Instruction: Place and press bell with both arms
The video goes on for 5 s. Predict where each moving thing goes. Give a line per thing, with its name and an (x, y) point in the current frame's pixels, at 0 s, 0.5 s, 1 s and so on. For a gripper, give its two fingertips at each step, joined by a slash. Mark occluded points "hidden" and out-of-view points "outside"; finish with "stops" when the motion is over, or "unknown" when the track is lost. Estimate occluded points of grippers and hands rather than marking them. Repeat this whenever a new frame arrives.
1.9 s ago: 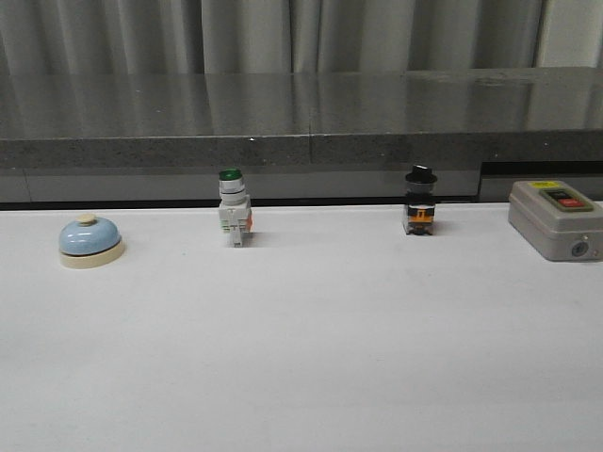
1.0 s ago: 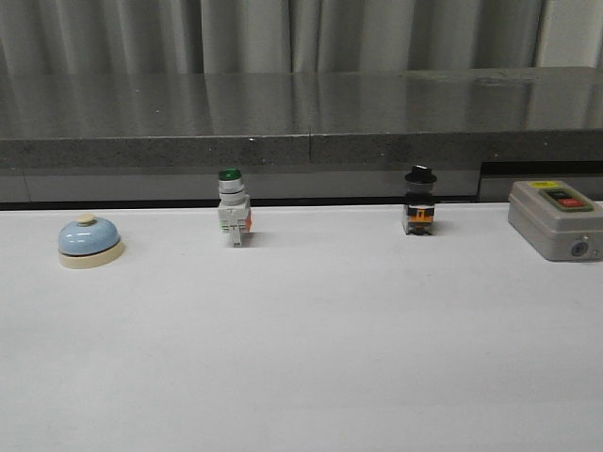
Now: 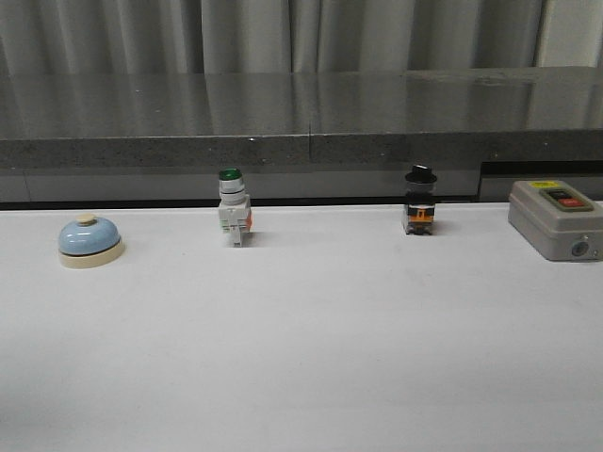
blue call bell with cream base: (90, 242) (90, 242) (90, 242) (90, 242) (89, 241) (158, 246) (227, 250) (282, 258) (283, 275) (285, 292) (285, 299)
robot's left gripper: outside outside (50, 170)/(108, 169) (71, 240)/(126, 240) (83, 249)/(123, 250) (111, 178)/(152, 179) (232, 177)/(274, 184) (278, 273)/(321, 288) (279, 276)/(328, 294) (274, 212)/(278, 213) (88, 104)/(89, 104)

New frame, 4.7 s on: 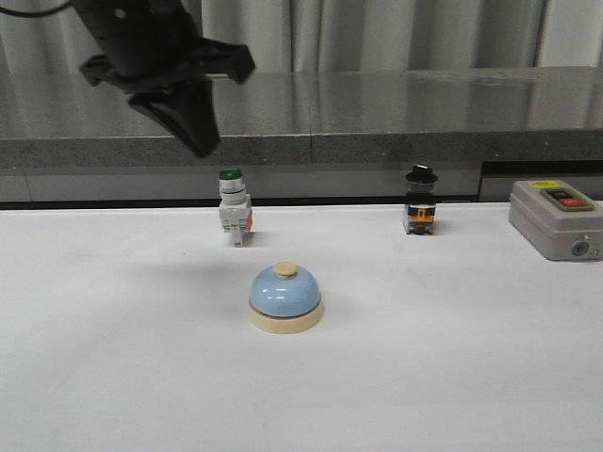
robot's left gripper: (220, 159)/(221, 159) outside outside outside stops

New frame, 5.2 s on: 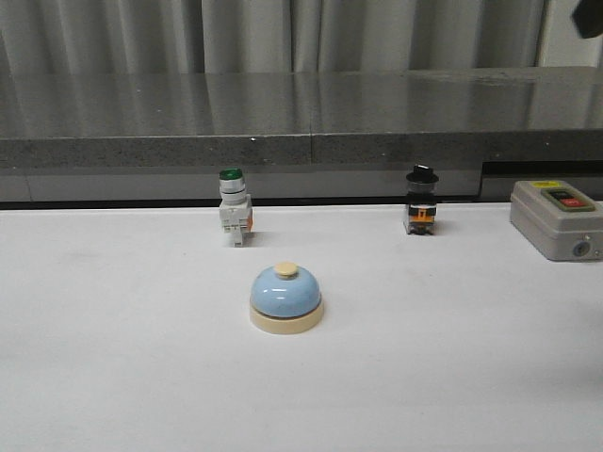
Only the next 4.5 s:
robot's right gripper: (591, 35)/(591, 35) (375, 136)/(375, 136) (281, 220)/(281, 220) (284, 281)/(284, 281) (387, 168)/(387, 168) outside outside outside stops

